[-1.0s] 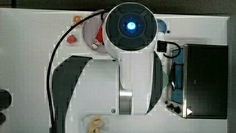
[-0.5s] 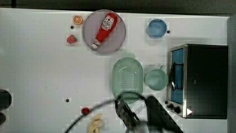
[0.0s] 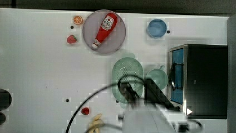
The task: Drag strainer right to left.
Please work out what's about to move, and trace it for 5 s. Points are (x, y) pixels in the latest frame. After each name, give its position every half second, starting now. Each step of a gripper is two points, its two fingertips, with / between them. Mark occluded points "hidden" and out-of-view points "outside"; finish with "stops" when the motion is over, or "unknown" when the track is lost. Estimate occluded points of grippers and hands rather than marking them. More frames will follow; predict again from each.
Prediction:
green oval strainer: (128, 80) (128, 80) (128, 80) (128, 80) (126, 79) (122, 79) (112, 80) (98, 82) (89, 80) (82, 76) (69, 77)
gripper: (144, 112)/(128, 90) (133, 103)/(126, 85) (127, 86)/(124, 69) (124, 86)/(122, 72) (118, 86)/(116, 71) (114, 88)/(113, 74) (98, 86)/(98, 71) (87, 92)/(86, 77) (80, 88)/(80, 73) (70, 81)/(71, 67) (53, 83)/(54, 69)

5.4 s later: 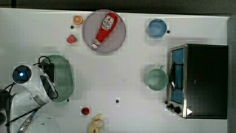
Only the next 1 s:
gripper: (47, 86)/(47, 71) (47, 92)/(47, 77) (47, 96)/(45, 77)

